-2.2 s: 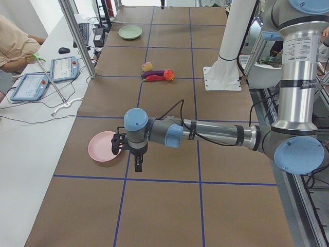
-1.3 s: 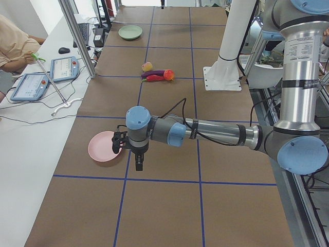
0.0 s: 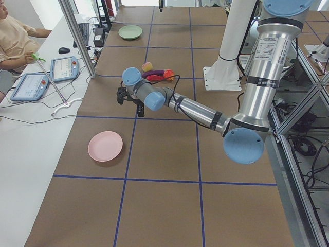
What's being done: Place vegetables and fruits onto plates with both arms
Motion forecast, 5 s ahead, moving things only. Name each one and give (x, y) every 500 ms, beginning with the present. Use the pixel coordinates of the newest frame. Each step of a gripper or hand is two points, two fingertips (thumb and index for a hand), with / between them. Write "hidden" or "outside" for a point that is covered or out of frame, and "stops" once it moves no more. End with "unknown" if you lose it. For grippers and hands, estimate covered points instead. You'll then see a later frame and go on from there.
red chili pepper: (154, 78) hidden hidden (154, 78) (154, 78) (154, 78) (150, 80) (134, 87) (117, 110) (109, 131) (103, 146)
human hand on the left: (33, 53)/(35, 57) (33, 54)/(35, 57) (36, 44)/(38, 47) (38, 37)/(40, 40) (40, 37)/(42, 39) (42, 37)/(45, 38) (43, 37)/(47, 37) (44, 35)/(48, 35) (41, 44)/(44, 45) (43, 42)/(46, 43) (45, 41)/(47, 42)
robot's left gripper: (142, 115)/(143, 101) (145, 97)/(145, 84) (151, 85)/(151, 75) (154, 83)/(155, 74) (156, 83)/(157, 75) (156, 82)/(157, 75) (153, 79)/(153, 77) (136, 88)/(137, 86) (119, 112)/(120, 109) (107, 140)/(109, 137) (107, 151)/(109, 145)
robot's right gripper: (161, 13)/(160, 10) (162, 13)/(160, 10) (161, 14)/(160, 11) (161, 14)/(160, 11) (161, 15)/(160, 12) (161, 15)/(160, 12) (161, 15)/(160, 12) (157, 20)/(156, 17) (151, 30)/(152, 27) (151, 44)/(153, 40) (152, 55)/(155, 50)

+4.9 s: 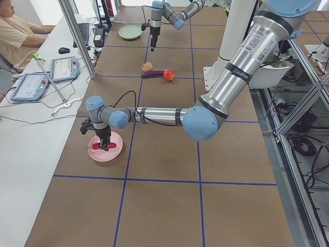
yellow-pink peach: (148, 67) (148, 67) (148, 67) (148, 67) (148, 67) (143, 61) (137, 52) (133, 44) (133, 37) (133, 31) (133, 26)
human hand on the left: (45, 40)/(47, 41) (44, 42)/(46, 43) (42, 43)/(45, 44) (41, 44)/(43, 45) (40, 44)/(43, 44) (39, 45)/(42, 45) (39, 46)/(42, 46) (39, 47)/(42, 46) (40, 46)/(43, 45) stops
human hand on the right: (53, 28)/(56, 26) (52, 30)/(54, 28) (51, 32)/(53, 30) (48, 34)/(51, 33) (44, 38)/(47, 37) (42, 40)/(45, 39) (42, 41)/(45, 40) (42, 42)/(45, 41) outside outside outside
robot's left gripper: (107, 150)/(109, 145) (106, 153)/(110, 142) (106, 153)/(110, 141) (106, 153)/(110, 141) (106, 153)/(110, 141) (106, 152)/(110, 140) (109, 141)/(112, 129) (120, 121)/(121, 110) (131, 102)/(131, 92) (139, 92)/(138, 83) (143, 86)/(142, 78)
robot's right gripper: (152, 52)/(154, 48) (149, 60)/(153, 56) (147, 65)/(153, 62) (146, 67)/(151, 64) (144, 69)/(150, 65) (144, 69)/(149, 66) (136, 60)/(141, 57) (129, 43)/(133, 39) (128, 31)/(132, 26) (130, 28)/(134, 24) (130, 27)/(136, 23)

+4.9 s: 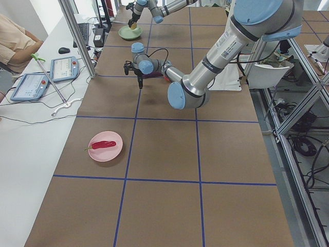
purple eggplant: (155, 74) (155, 74) (155, 74) (155, 74) (149, 69) (144, 64) (131, 87) (118, 111) (110, 130) (112, 138) (110, 139)
human hand on the left: (41, 44)/(44, 44) (41, 44)/(44, 44) (41, 44)/(44, 44) (41, 44)/(44, 44) (40, 44)/(43, 44) (39, 45)/(42, 44) (37, 47)/(40, 48) (35, 50)/(37, 53) (34, 52)/(36, 56) stops
robot's left gripper: (141, 88)/(140, 80) (150, 79)/(149, 71) (157, 76)/(156, 68) (157, 76)/(157, 70) (157, 75)/(156, 72) (146, 67)/(145, 64) (125, 77)/(125, 73) (109, 110)/(109, 107) (112, 136)/(113, 132) (114, 141)/(115, 137) (112, 141)/(113, 137)
robot's right gripper: (130, 27)/(135, 23) (130, 26)/(136, 22) (132, 25)/(137, 22) (135, 24)/(140, 21) (137, 24)/(142, 21) (137, 24)/(142, 21) (137, 24)/(142, 22) (139, 27)/(144, 24) stops

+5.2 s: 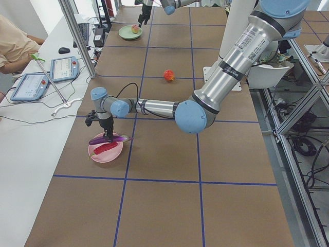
red pomegranate: (169, 75) (169, 75) (169, 75) (169, 75) (169, 75) (169, 75) (169, 75) (169, 75) (169, 75) (160, 69) (150, 58)
robot's left gripper: (111, 142)/(112, 138) (109, 144)/(111, 137) (103, 141)/(106, 130) (102, 134)/(105, 123) (103, 132)/(106, 121) (103, 132)/(106, 121) (103, 132)/(106, 121) (103, 132)/(106, 121) (103, 132)/(106, 121) (103, 131)/(106, 120) (104, 126)/(106, 115)
robot's right gripper: (140, 28)/(145, 26) (140, 29)/(145, 26) (145, 34)/(150, 32) (157, 48)/(163, 47) (170, 62)/(174, 60) (172, 68)/(176, 66) (170, 72)/(174, 69) (167, 76)/(171, 73) (166, 77)/(170, 74) (162, 74)/(166, 72) (145, 59)/(150, 57)

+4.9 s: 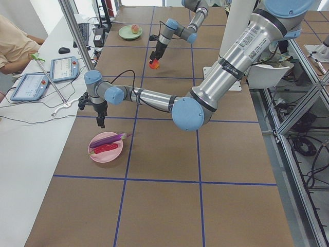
red pomegranate: (154, 64) (139, 44) (128, 30) (126, 31) (125, 31) (125, 32) (127, 32) (129, 33) stops
robot's left gripper: (103, 128)/(106, 117) (106, 122)/(107, 111) (110, 119)/(111, 108) (110, 118)/(111, 107) (110, 116)/(111, 105) (112, 116)/(113, 104) (114, 129)/(118, 116) (121, 144)/(127, 130) (122, 153)/(128, 138) (123, 165)/(131, 149) (126, 169)/(133, 153)
robot's right gripper: (150, 64)/(155, 63) (131, 43)/(137, 41) (124, 29)/(130, 26) (126, 29)/(131, 26) (125, 30)/(132, 26) (124, 23)/(131, 20) (131, 11)/(135, 9) (140, 3)/(142, 0) (148, 4)/(149, 0) (154, 6)/(154, 2) (156, 6)/(156, 2)

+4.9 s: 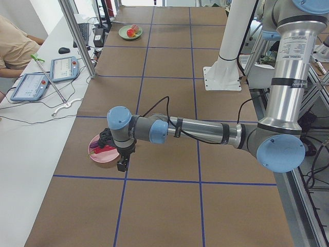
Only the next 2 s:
robot's left gripper: (125, 169)/(133, 153) (131, 171)/(137, 154) stops
robot's right gripper: (156, 6)/(156, 2) (156, 7)/(156, 3) (159, 7)/(158, 4) (159, 8)/(158, 4) (161, 11)/(160, 7)

